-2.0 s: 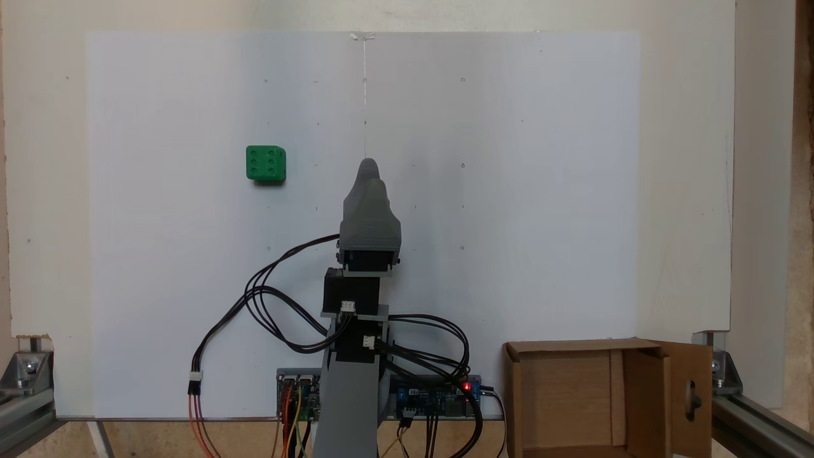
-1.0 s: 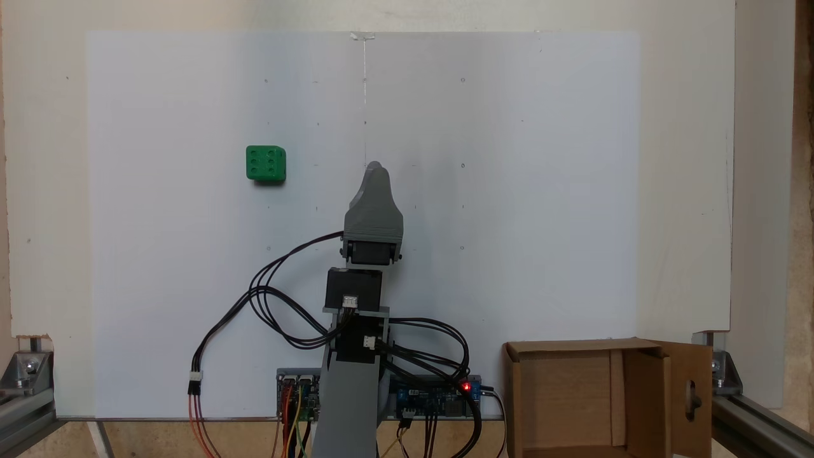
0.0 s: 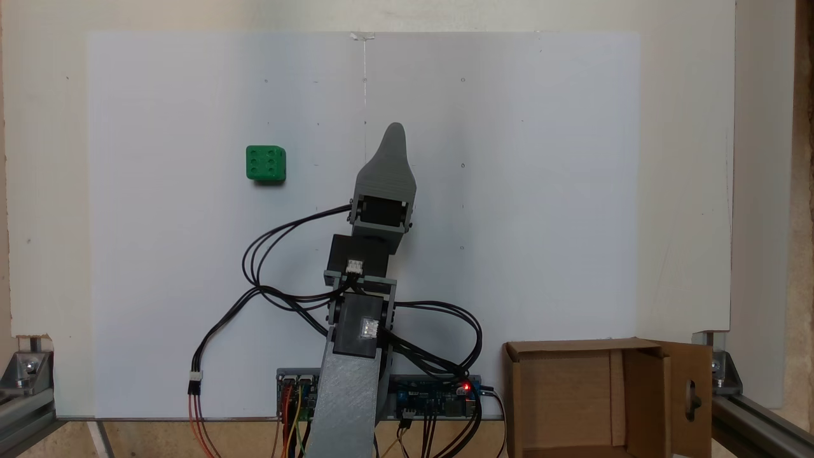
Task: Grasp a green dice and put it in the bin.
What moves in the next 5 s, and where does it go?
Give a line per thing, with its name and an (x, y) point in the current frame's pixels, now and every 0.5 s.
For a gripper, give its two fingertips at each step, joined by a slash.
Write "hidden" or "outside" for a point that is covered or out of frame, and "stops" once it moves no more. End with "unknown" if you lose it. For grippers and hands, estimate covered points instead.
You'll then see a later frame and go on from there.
gripper: (394, 120)/(383, 148) (336, 138)/(335, 186) (281, 153)/(286, 211) (252, 129)/(248, 188) (257, 127)/(251, 184) (256, 120)/(250, 175) (261, 123)/(255, 177) (256, 134)/(252, 186) (258, 130)/(254, 180) (262, 130)/(258, 179) (269, 133)/(263, 181)

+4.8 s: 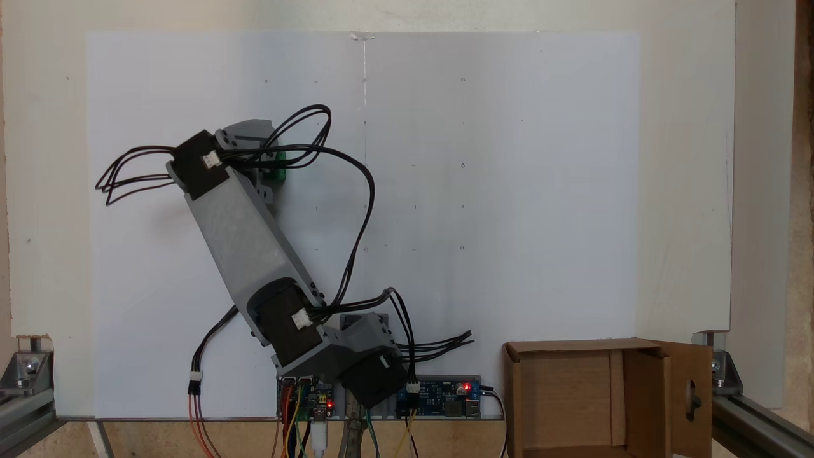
green dice: (266, 164) (266, 164) (266, 164) (266, 164) (266, 164) (267, 166) (267, 167) hidden hidden hidden (567, 281)
gripper: (265, 133)/(261, 182) (269, 130)/(264, 179) (274, 132)/(268, 177) (275, 134)/(269, 178) (274, 140)/(269, 178) (274, 156)/(271, 180) (274, 158)/(271, 181) (278, 152)/(273, 177) (286, 170)/(280, 197) (374, 147)/(357, 169) (562, 213)/(536, 226)

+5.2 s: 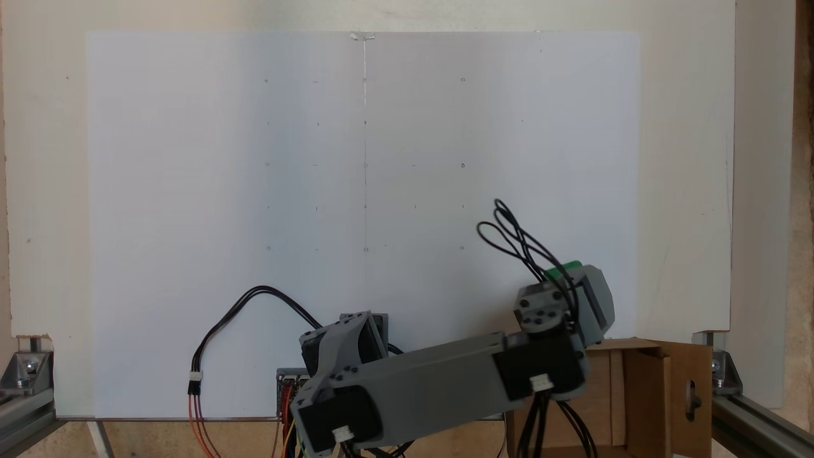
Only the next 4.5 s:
green dice: (567, 281) (572, 343) (578, 394) (587, 399) (597, 403) (604, 407) stops
gripper: (598, 276)/(570, 284) (593, 393)/(565, 394) (607, 393)/(580, 395) (681, 398)/(621, 399) (615, 150)/(565, 184) (336, 79)/(345, 121) (364, 113)/(368, 138) (359, 139)/(365, 139) (357, 175)/(363, 172) (361, 184)/(366, 176)

